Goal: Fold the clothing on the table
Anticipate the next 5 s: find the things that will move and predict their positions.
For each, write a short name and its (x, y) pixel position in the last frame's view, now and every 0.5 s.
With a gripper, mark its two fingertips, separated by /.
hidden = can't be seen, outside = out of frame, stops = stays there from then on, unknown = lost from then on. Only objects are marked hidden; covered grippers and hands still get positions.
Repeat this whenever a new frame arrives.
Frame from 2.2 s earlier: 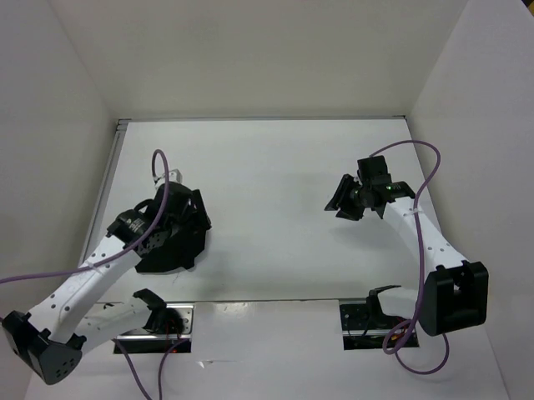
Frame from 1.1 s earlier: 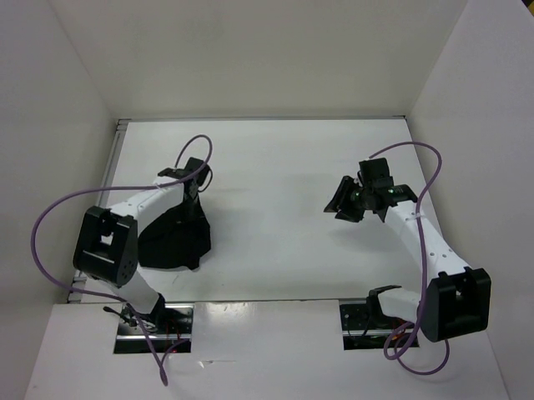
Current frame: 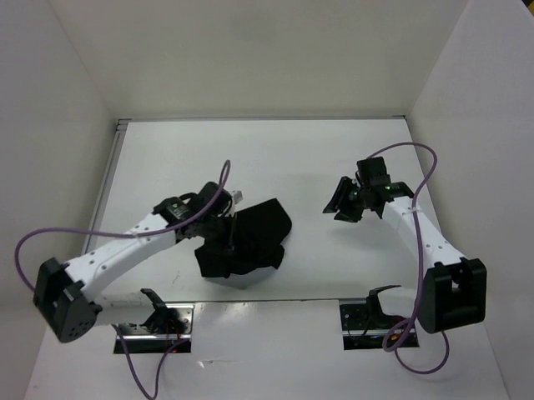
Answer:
black skirt: (246, 240) (267, 191) (288, 144) (271, 207) (271, 207) (271, 207) (272, 207) (275, 208) (278, 196) (272, 188) (256, 206)
robot's left gripper: (238, 255)/(238, 255) (273, 171)/(273, 171) (269, 199)/(274, 200) (255, 205)/(278, 207) (234, 188)/(253, 189) (237, 194)/(245, 196) (239, 203)/(243, 204) (247, 200)/(247, 200) (308, 173)/(308, 173) (218, 206)/(218, 206) (212, 213)/(212, 213)
robot's right gripper: (325, 211)/(334, 216) (321, 210)/(330, 215) (323, 208)/(333, 213) (322, 209)/(332, 214) (316, 212)/(326, 217) (316, 215)/(326, 220) (316, 215)/(326, 220) (317, 214)/(326, 219) (321, 210)/(331, 215) (328, 206)/(338, 212) (305, 223)/(310, 225)

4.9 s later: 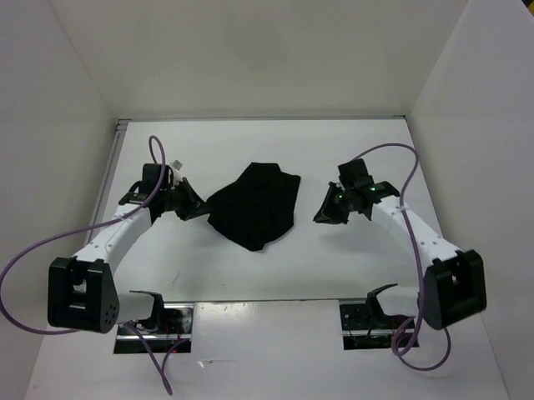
black skirt: (256, 205) (255, 212) (255, 212) (262, 209) (262, 214) (258, 221) (259, 220) (264, 216) stops
robot's left gripper: (212, 209)/(212, 209) (211, 232)/(211, 232) (211, 232)/(211, 232) (210, 233)/(210, 233) (213, 247)/(213, 247) (215, 248)/(215, 248) (215, 248)/(215, 248) (216, 250)/(216, 250) (219, 259)/(225, 255) (214, 259)/(221, 254) (218, 257)/(225, 252)
robot's right gripper: (315, 219)/(316, 220) (285, 231)/(293, 234) (279, 232)/(285, 235) (309, 221)/(309, 221) (322, 215)/(332, 220) (286, 245)/(297, 249) (290, 260)/(290, 261) (309, 245)/(311, 245) (304, 244)/(313, 247) (304, 247)/(313, 250) (304, 249)/(313, 253)

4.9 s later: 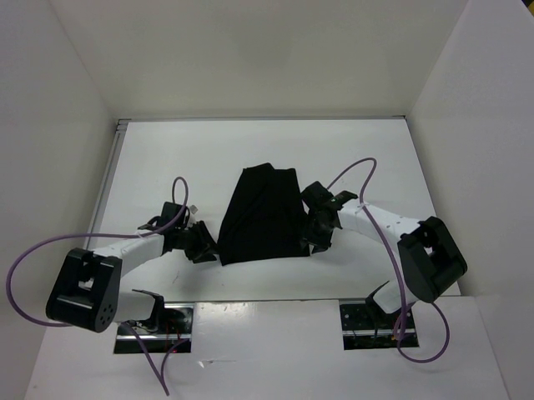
black skirt: (264, 217) (264, 217) (264, 217) (266, 205) (295, 173) (289, 193) (287, 153) (283, 164) (287, 229) (287, 248) (291, 245)
robot's left gripper: (216, 257)/(223, 253) (226, 255)/(226, 255) (226, 256)/(226, 256) (229, 230)/(229, 230) (233, 151)/(233, 151) (227, 191)/(227, 191) (245, 165)/(245, 165) (241, 205)/(241, 205) (230, 260)/(230, 260) (227, 262)/(227, 262) (240, 233)/(240, 233)
robot's right gripper: (304, 248)/(312, 251) (305, 251)/(314, 255) (305, 243)/(310, 245) (309, 218)/(309, 218) (345, 139)/(345, 139) (356, 173)/(356, 173) (341, 151)/(341, 151) (331, 200)/(331, 200) (326, 277)/(326, 277) (327, 276)/(327, 276) (331, 267)/(331, 267)

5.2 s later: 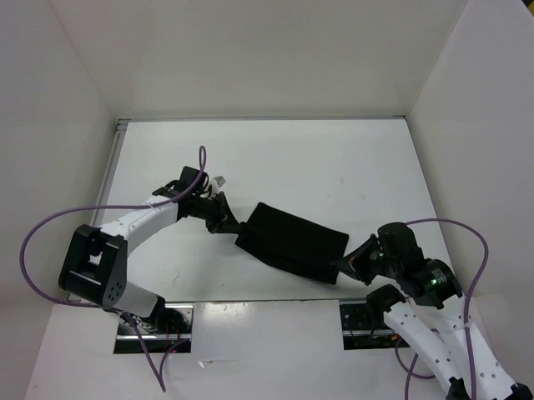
black skirt: (293, 244) (295, 242) (300, 236) (306, 233) (305, 223) (294, 148) (275, 157) (276, 199) (277, 210) stops
robot's left gripper: (243, 231)/(243, 231) (245, 236)/(245, 236) (251, 233)/(251, 233) (252, 232)/(252, 232) (257, 218)/(257, 218) (227, 106)/(227, 106) (220, 220)/(220, 220) (225, 241)/(225, 241) (234, 202)/(234, 202) (235, 205)/(235, 205) (232, 189)/(240, 180)
robot's right gripper: (333, 264)/(333, 264) (341, 253)/(341, 253) (349, 230)/(349, 230) (346, 241)/(346, 241) (351, 229)/(351, 229) (352, 112)/(352, 112) (315, 227)/(315, 227) (317, 249)/(317, 249) (328, 214)/(328, 214) (327, 213)/(327, 213) (326, 187)/(333, 192)

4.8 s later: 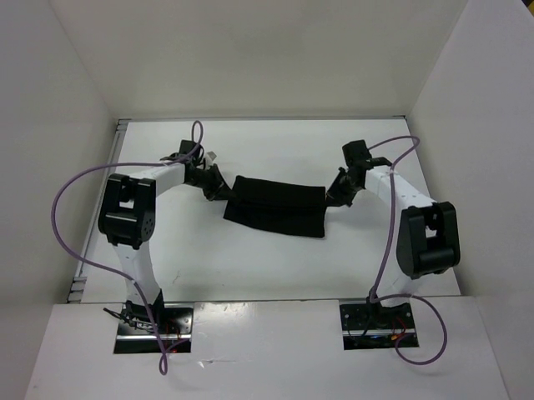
black skirt: (276, 207) (276, 206) (276, 206) (276, 206) (276, 206) (277, 207) (276, 206) (275, 205) (275, 205) (279, 193) (274, 181)
robot's left gripper: (237, 198)/(237, 198) (223, 175)/(231, 164) (232, 189)/(240, 185) (243, 167)/(251, 169) (246, 178)/(252, 180) (257, 184)/(257, 184) (257, 177)/(257, 177) (255, 177)/(255, 177) (255, 177)/(255, 177) (250, 168)/(250, 168) (232, 153)/(232, 153)
robot's right gripper: (326, 205)/(326, 205) (328, 171)/(336, 177) (321, 193)/(331, 200) (321, 204)/(331, 211) (322, 207)/(332, 214) (323, 208)/(333, 215) (331, 200)/(337, 204) (326, 197)/(332, 201) (323, 195)/(326, 197) (325, 174)/(325, 174) (325, 165)/(325, 165)

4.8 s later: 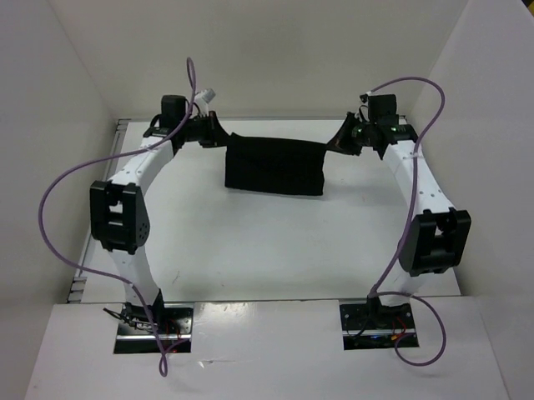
black skirt: (275, 166) (273, 203) (272, 214) stops
robot's left gripper: (236, 143)/(236, 143) (230, 200)/(230, 200) (226, 202)/(226, 202) (235, 200)/(235, 200) (236, 197)/(236, 197) (227, 193)/(241, 189) (211, 213)/(228, 207) (215, 222)/(229, 216) (231, 226)/(231, 226) stops
robot's right gripper: (326, 147)/(326, 147) (325, 192)/(325, 192) (321, 202)/(321, 202) (318, 194)/(318, 194) (317, 194)/(317, 194) (316, 189)/(323, 193) (285, 202)/(293, 204) (282, 214)/(290, 216) (282, 212)/(290, 215) (282, 225)/(282, 225) (276, 237)/(276, 237)

